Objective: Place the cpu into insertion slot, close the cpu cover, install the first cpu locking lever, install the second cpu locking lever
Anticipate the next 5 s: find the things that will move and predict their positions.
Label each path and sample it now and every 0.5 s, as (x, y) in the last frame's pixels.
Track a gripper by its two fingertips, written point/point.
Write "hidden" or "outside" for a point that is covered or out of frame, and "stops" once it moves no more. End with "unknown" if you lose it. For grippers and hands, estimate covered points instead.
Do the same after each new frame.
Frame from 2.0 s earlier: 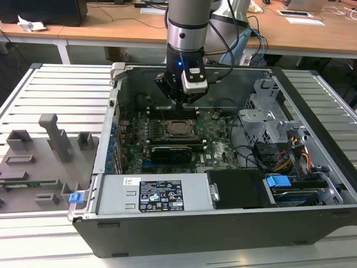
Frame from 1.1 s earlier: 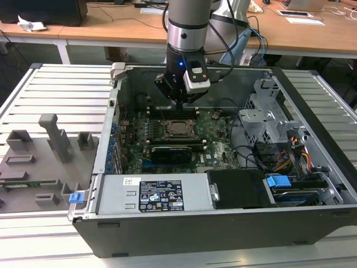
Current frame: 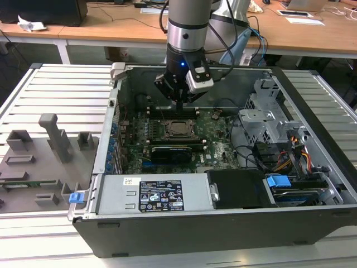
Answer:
gripper: (179, 113)/(179, 113) (179, 113)/(179, 113) (179, 113)/(179, 113) (179, 113)/(179, 113) (179, 113)/(179, 113) (179, 113)/(178, 113) (177, 113)/(177, 113) (174, 113)/(173, 113) (170, 113)/(170, 113) (166, 113)/(166, 113) (157, 112)/(157, 112)

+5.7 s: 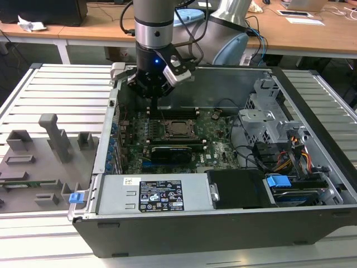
metal CPU locking lever: (162, 113) (162, 113) (162, 113) (162, 113) (162, 113) (164, 113) (166, 113) (171, 114) (177, 116) stops
gripper: (154, 109)/(154, 109) (155, 109)/(154, 109) (155, 108)/(155, 108) (156, 107)/(155, 107) (157, 107)/(157, 107) (161, 107)/(161, 108) (164, 108)/(164, 108) (165, 108)/(165, 108) (167, 109)/(167, 109) (170, 109)/(169, 109) (170, 109)/(170, 109)

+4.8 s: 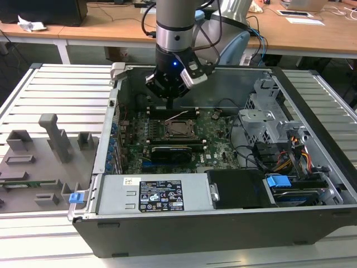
gripper: (170, 109)/(170, 109) (170, 108)/(170, 108) (173, 111)/(173, 111) (174, 112)/(173, 112) (176, 113)/(175, 113) (177, 113)/(177, 113) (179, 113)/(179, 113) (181, 113)/(181, 113) (183, 115)/(183, 115) (183, 116)/(183, 116) (184, 118)/(183, 118)

